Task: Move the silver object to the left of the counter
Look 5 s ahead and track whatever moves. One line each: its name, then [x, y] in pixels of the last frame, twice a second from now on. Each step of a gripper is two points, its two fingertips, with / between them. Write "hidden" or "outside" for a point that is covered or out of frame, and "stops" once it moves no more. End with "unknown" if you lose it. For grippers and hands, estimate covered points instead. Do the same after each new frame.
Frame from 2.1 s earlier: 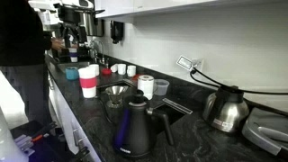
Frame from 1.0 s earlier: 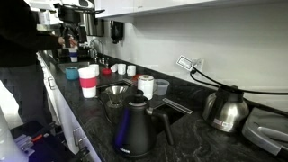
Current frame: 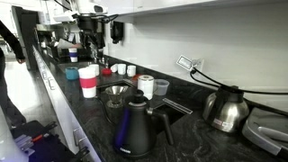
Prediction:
gripper: [101, 56]/[90, 54] [104, 58]/[94, 56] [104, 59]/[94, 57] [104, 73]/[98, 68] [105, 82]/[102, 75] [104, 85]/[101, 77] [107, 95]/[106, 85] [108, 98]/[109, 86] [107, 98]/[110, 85] [106, 103]/[109, 91] [107, 101]/[109, 94]

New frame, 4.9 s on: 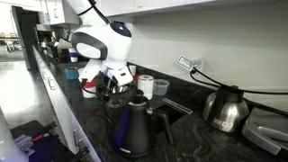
silver pour-over coffee dripper: [116, 96] [116, 94] [115, 91] [114, 87] [113, 82] [112, 72] [106, 58] [92, 49] [73, 45] [60, 56] [60, 61]
gripper: [107, 101]/[109, 94] [110, 95]/[110, 93] [111, 93]/[111, 92] [112, 87]/[112, 86] [111, 82]/[111, 82] [113, 71]/[113, 71] [112, 57]/[112, 57] [100, 45]/[99, 44] [75, 43]/[74, 42] [65, 55]/[64, 54] [60, 66]/[59, 65]

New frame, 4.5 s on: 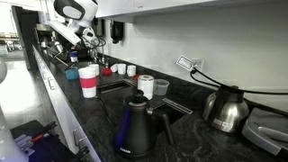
silver pour-over coffee dripper: [60, 55] [60, 61] [59, 66] [59, 70] [59, 70] [59, 69] [59, 70] [58, 72] [61, 75] [67, 75] [67, 75]
gripper: [65, 54]/[64, 53] [60, 65]/[59, 64] [60, 68]/[59, 67] [60, 68]/[59, 67] [61, 68]/[60, 68] [61, 65]/[59, 64] [64, 69]/[63, 68] [60, 69]/[60, 68] [64, 72]/[63, 71] [72, 74]/[72, 73] [72, 74]/[71, 73]

